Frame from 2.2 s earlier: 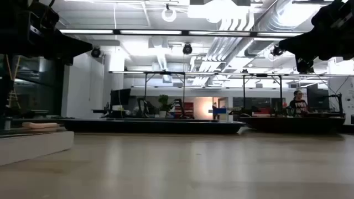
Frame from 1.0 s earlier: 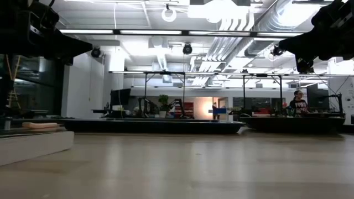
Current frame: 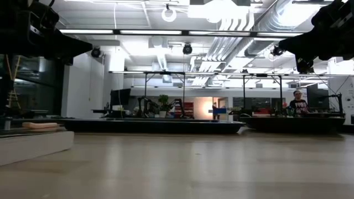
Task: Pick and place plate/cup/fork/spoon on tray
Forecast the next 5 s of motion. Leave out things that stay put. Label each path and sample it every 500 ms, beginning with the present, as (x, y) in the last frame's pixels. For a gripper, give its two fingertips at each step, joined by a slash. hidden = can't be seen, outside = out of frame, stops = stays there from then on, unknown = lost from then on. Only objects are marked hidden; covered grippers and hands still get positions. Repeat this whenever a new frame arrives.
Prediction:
dark round plate: (293, 125) (293, 125) (293, 125) (293, 125) (293, 125) (293, 125) (282, 122) (276, 122) (275, 123) (271, 104) (239, 80)
robot's right gripper: (280, 46)/(280, 46) (278, 21)/(278, 21) (284, 33)/(284, 35) (288, 80)/(304, 83) (312, 106)/(332, 102) (315, 121)/(335, 115) (301, 129)/(319, 125) (297, 127)/(314, 125) (308, 125)/(309, 125) (311, 97)/(311, 97) (270, 64)/(270, 64)

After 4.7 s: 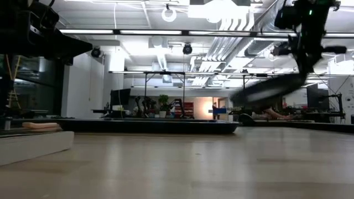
dark round plate: (268, 91) (219, 72) (207, 88) (195, 104) (183, 120) (187, 120) stops
robot's left gripper: (92, 47)/(92, 47) (92, 47)/(92, 47) (92, 47)/(92, 47) (92, 47)/(92, 47) (92, 47)/(92, 47) (92, 47)/(92, 47) (92, 48)/(92, 48) (85, 2)/(85, 2) outside outside (77, 13)/outside
robot's right gripper: (300, 76)/(300, 76) (250, 77)/(250, 77) (222, 111)/(222, 111) (220, 118)/(220, 118) (221, 117)/(228, 120) (237, 81)/(249, 86) (241, 49)/(250, 58) (237, 22)/(243, 35) (236, 20)/(242, 33) (237, 20)/(242, 33) (238, 23)/(243, 36)

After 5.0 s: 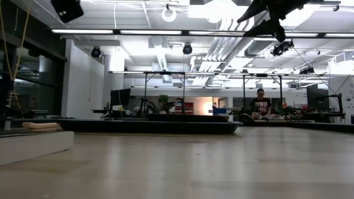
blue textured cup: hidden hidden hidden hidden hidden hidden (119, 95) (116, 96) (115, 98) (115, 101) (116, 103)
robot's left gripper: (77, 13)/outside outside outside outside outside (117, 48)/(117, 48) (117, 82)/(117, 82) (109, 84)/(109, 84) (111, 88)/(111, 88) stops
robot's right gripper: (238, 23)/(243, 36) (240, 29)/(246, 40) (241, 31)/(248, 43) (242, 33)/(249, 44) (243, 34)/(249, 45) (242, 34)/(249, 45) stops

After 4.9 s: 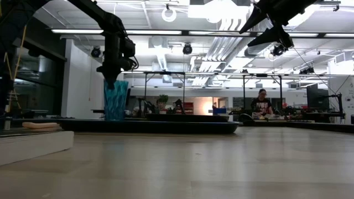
robot's left gripper: (111, 88)/(111, 88) (113, 88)/(114, 87) (112, 83)/(116, 83) (119, 64)/(124, 63) (125, 38)/(131, 35) (125, 37)/(131, 34) (123, 38)/(129, 35) (123, 38)/(129, 35) (124, 38)/(130, 35) (125, 37)/(131, 34) (129, 31)/(134, 28)

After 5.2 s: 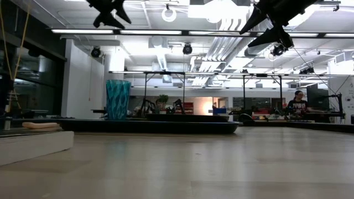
utensil with peach handle: (44, 126) (44, 126) (44, 126) (44, 126) (45, 123) (51, 109) (57, 95) (76, 100) (88, 112) hidden hidden
robot's left gripper: (125, 28)/(131, 23) (84, 54)/(92, 52) (71, 76)/(81, 75) (56, 112)/(67, 112) (44, 127)/(56, 128) (49, 127)/(52, 127) (57, 102)/(59, 102) (88, 96)/(91, 96) (90, 112)/(93, 112) (88, 126)/(91, 126) (88, 125)/(93, 125)

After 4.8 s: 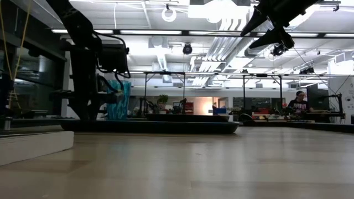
dark metal utensil: hidden hidden hidden hidden hidden hidden hidden (346, 95) (296, 98) (213, 104) (130, 109)
robot's left gripper: (89, 125)/(92, 125) (86, 125)/(95, 126) (85, 113)/(99, 112) (127, 16)/outside outside outside outside outside outside outside outside
robot's right gripper: (241, 37)/(249, 48) (241, 37)/(249, 48) (241, 37)/(249, 48) (238, 26)/(244, 41) (345, 39)/outside outside outside outside (294, 65)/(294, 65) (170, 65)/(170, 65) (125, 93)/(125, 93)

